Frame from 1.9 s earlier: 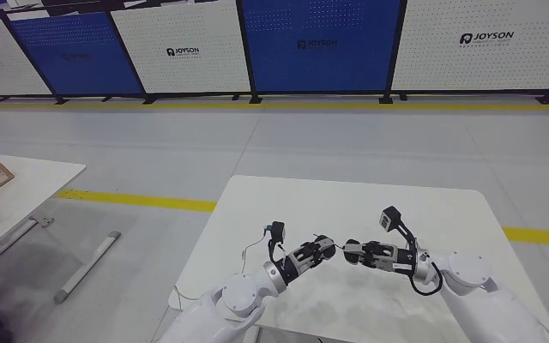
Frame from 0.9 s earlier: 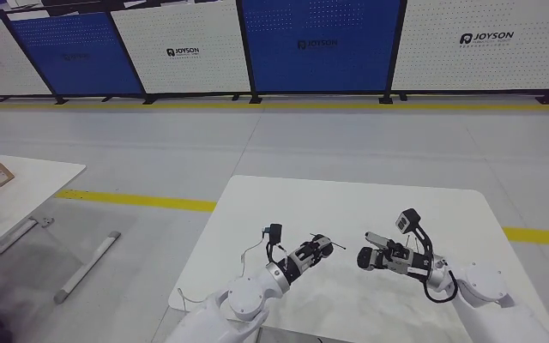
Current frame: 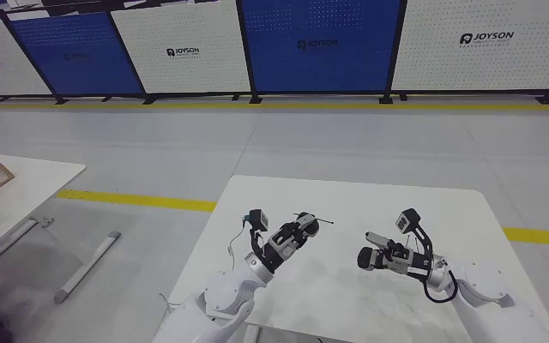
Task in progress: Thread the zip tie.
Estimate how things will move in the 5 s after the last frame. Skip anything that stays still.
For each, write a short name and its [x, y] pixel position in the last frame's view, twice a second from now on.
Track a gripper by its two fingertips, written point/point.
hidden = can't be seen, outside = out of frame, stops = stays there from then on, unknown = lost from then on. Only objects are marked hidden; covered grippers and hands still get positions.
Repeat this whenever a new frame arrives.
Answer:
black zip tie: [313, 218] [313, 218] [317, 202] [315, 210] [323, 229] [325, 232] [321, 216] [328, 231] [336, 246] [340, 257] [343, 260]
robot's left gripper: [314, 214]/[314, 213] [314, 214]/[314, 213] [316, 198]/[316, 197] [316, 206]/[315, 206] [324, 225]/[324, 225] [326, 228]/[326, 228] [321, 212]/[321, 212] [322, 222]/[322, 222] [343, 246]/[343, 246] [344, 253]/[345, 253] [348, 257]/[348, 257]

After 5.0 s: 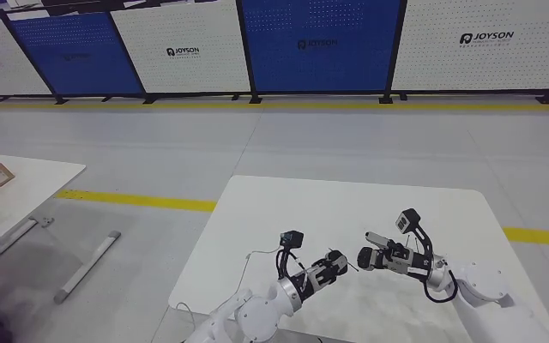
black zip tie: [343, 260] [336, 241] [333, 233] [338, 243] [344, 253] [345, 255] [344, 259] stops
robot's left gripper: [348, 257]/[348, 257] [340, 247]/[341, 247] [335, 229]/[335, 229] [339, 233]/[339, 233] [349, 249]/[350, 250] [357, 257]/[357, 257] [345, 254]/[345, 254] [347, 259]/[347, 259] stops
robot's right gripper: [367, 235]/[357, 258] [367, 235]/[357, 258] [367, 235]/[357, 258] [367, 235]/[357, 258] [367, 235]/[357, 258] [367, 235]/[357, 258] [367, 235]/[357, 258] [377, 234]/[372, 256] [382, 235]/[395, 260] [383, 232]/[398, 255] [394, 243]/[422, 254]

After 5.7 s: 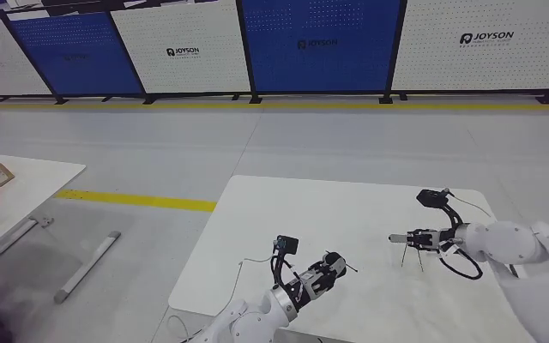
robot's right gripper: [389, 240]/[425, 242] [381, 237]/[417, 240] [379, 246]/[415, 245] [386, 239]/[426, 246] [385, 241]/[426, 247] [389, 241]/[428, 250] [393, 241]/[423, 250] [397, 245]/[417, 251] [394, 247]/[413, 253] [395, 248]/[410, 253] [403, 250]/[403, 250]

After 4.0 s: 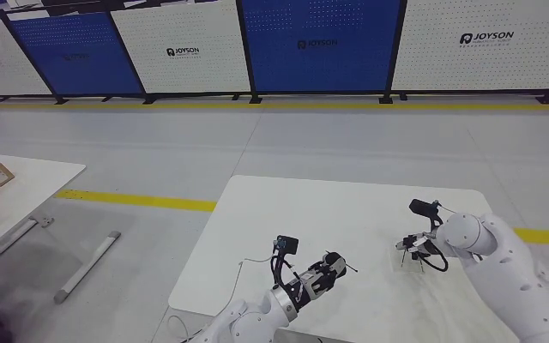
black zip tie: [405, 251] [405, 251] [405, 251] [405, 249] [406, 247] [410, 245] [415, 244] [416, 243] [416, 241] [410, 248] [414, 250]
robot's right gripper: [394, 247]/[413, 253] [395, 248]/[410, 253] [403, 250]/[403, 250] [403, 247]/[404, 247] [404, 246]/[405, 246] [406, 236]/[406, 236] [412, 242]/[412, 242] [412, 242]/[412, 242] [414, 237]/[414, 237] [407, 244]/[407, 245] [414, 245]/[414, 246]

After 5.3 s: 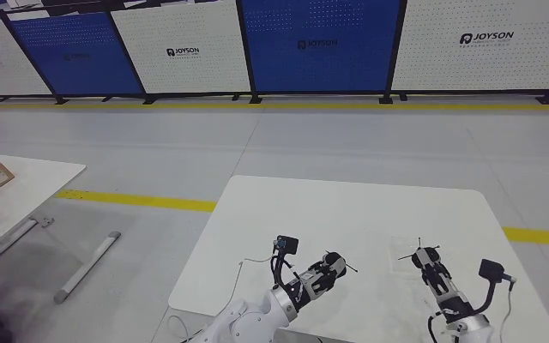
black zip tie: [341, 262] [346, 259] [348, 258] [351, 257] stops
black zip tie: [419, 253] [425, 251] [416, 254] [408, 256] [390, 261] stops
robot's left gripper: [347, 259]/[347, 259] [350, 256]/[350, 256] [357, 262]/[358, 262] [357, 253]/[357, 253] stops
robot's right gripper: [416, 249]/[416, 249] [422, 247]/[422, 247] [412, 251]/[412, 251] [401, 253]/[401, 253] [388, 256]/[388, 256] stops

